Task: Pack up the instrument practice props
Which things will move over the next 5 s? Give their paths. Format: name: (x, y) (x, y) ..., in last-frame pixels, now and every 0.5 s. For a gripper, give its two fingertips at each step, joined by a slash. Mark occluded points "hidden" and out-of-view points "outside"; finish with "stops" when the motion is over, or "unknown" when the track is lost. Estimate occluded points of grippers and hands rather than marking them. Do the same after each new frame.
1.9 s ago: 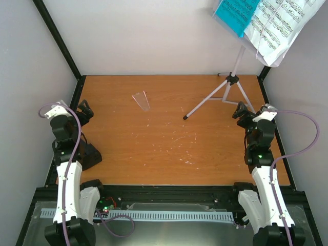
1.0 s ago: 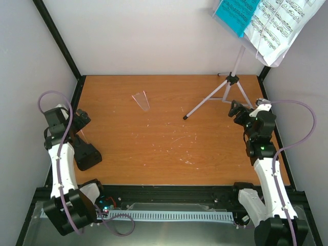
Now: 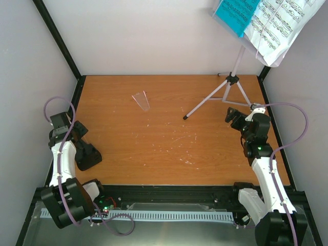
black metronome: (85, 152) (85, 152) (87, 151) (106, 143) (132, 136) (154, 139) (168, 150) (171, 150) (171, 150) (172, 149) (176, 144)
robot's left gripper: (76, 133)/(83, 127) (81, 133)/(84, 130) (83, 131)/(83, 131) (101, 123)/(101, 123) (136, 121)/(136, 121) (159, 125)/(159, 125) (172, 138)/(172, 138) (175, 139)/(175, 139) (177, 139)/(177, 139) (178, 138)/(178, 138) (172, 128)/(181, 138)
robot's right gripper: (229, 108)/(246, 116) (230, 108)/(247, 116) (231, 109)/(247, 116) (230, 110)/(247, 118) (215, 114)/(228, 121) (188, 125)/(197, 132) (182, 130)/(192, 138) (180, 135)/(190, 144) (177, 137)/(184, 144) (175, 137)/(183, 144) (178, 132)/(185, 137)

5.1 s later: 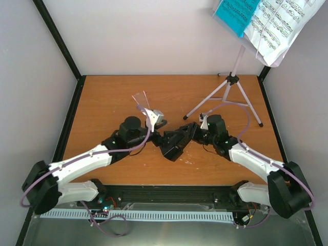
black metronome: (177, 142) (174, 139) (177, 141) (175, 146) (175, 146) (175, 146) (175, 146) (175, 146) (168, 147) (163, 147) (163, 147)
robot's left gripper: (167, 122)/(179, 134) (128, 91)/(145, 95) (116, 97)/(135, 102) stops
robot's right gripper: (180, 128)/(187, 133) (173, 126)/(185, 125) (172, 130)/(185, 128) (169, 135)/(182, 133) (162, 126)/(183, 123) (197, 122)/(214, 127) (190, 144)/(199, 147) (185, 144)/(192, 147) (173, 155)/(180, 155) (173, 149)/(187, 146) (163, 142)/(172, 126)

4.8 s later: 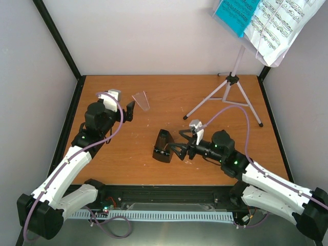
robot's left gripper: (114, 97)/(134, 102) (114, 97)/(134, 102) (115, 97)/(135, 102) (116, 98)/(136, 103) (116, 98)/(136, 103) (119, 98)/(138, 104) (127, 99)/(144, 108) (129, 100)/(146, 109) (130, 100)/(147, 110) (132, 105)/(148, 110) (138, 139)/(152, 139)
robot's right gripper: (169, 144)/(179, 132) (155, 146)/(163, 127) (154, 146)/(162, 128) (156, 145)/(165, 130) (158, 145)/(165, 133) (159, 144)/(165, 134) (159, 144)/(165, 134) (158, 144)/(165, 134) (156, 146)/(166, 132) (171, 132)/(185, 120) (181, 144)/(195, 142)

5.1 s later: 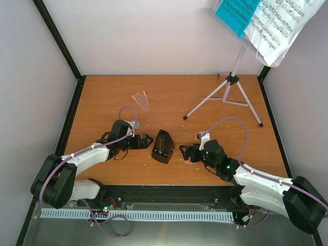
black metronome: (163, 147) (166, 148) (169, 150) stops
robot's left gripper: (139, 141)/(153, 141) (142, 147)/(156, 146) (144, 135)/(157, 136) (124, 97)/(136, 94) (128, 106)/(137, 102) (124, 102)/(136, 99) (114, 85)/(123, 85) (123, 92)/(129, 92) (127, 98)/(132, 98) (125, 98)/(131, 97) (114, 75)/(125, 74)
robot's right gripper: (180, 146)/(194, 145) (178, 145)/(191, 143) (185, 138)/(200, 136) (192, 136)/(207, 134) (192, 139)/(206, 137) (193, 139)/(208, 137) (195, 140)/(210, 138) (197, 140)/(212, 138) (195, 141)/(210, 139) (183, 130)/(199, 127) (173, 130)/(188, 123)

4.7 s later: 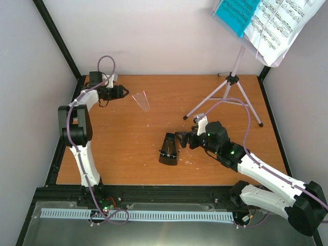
clear plastic metronome cover: (141, 101) (141, 101) (141, 101) (141, 101) (141, 101) (143, 101) (148, 103) (150, 104) stops
robot's left gripper: (120, 94)/(129, 92) (116, 79)/(125, 80) (119, 84)/(126, 86) (122, 84)/(128, 88) (126, 90)/(131, 93) (129, 93)/(134, 96) (134, 98)/(138, 101) (141, 110)/(145, 112) (145, 113)/(149, 116) (140, 107)/(149, 111) (139, 106)/(146, 108)
robot's right gripper: (176, 133)/(192, 127) (172, 131)/(187, 125) (171, 131)/(186, 126) (169, 129)/(184, 125) (170, 129)/(186, 125) (172, 129)/(187, 125) (175, 131)/(190, 126) (177, 136)/(193, 130) stops

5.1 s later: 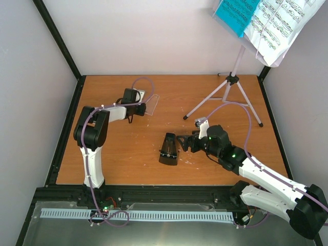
clear plastic metronome cover: (151, 105) (151, 105) (150, 94) (164, 103) (178, 122) (179, 123) (181, 125) (185, 132) (189, 151) (184, 160) (182, 156)
robot's left gripper: (140, 107)/(145, 108) (141, 107)/(143, 107) (140, 110)/(140, 110) (156, 101)/(156, 101) (170, 125)/(170, 125) (171, 125)/(171, 125) (171, 125)/(171, 125) (172, 119)/(169, 129) (156, 141)/(160, 147) (155, 157)/(161, 160) (162, 158)/(167, 162)
robot's right gripper: (177, 137)/(192, 132) (178, 138)/(192, 133) (184, 133)/(200, 131) (190, 120)/(202, 113) (185, 116)/(190, 106) (187, 115)/(187, 106) (181, 117)/(181, 109) (181, 119)/(183, 112) (186, 144)/(194, 142) (180, 157)/(188, 155) (176, 150)/(185, 148)

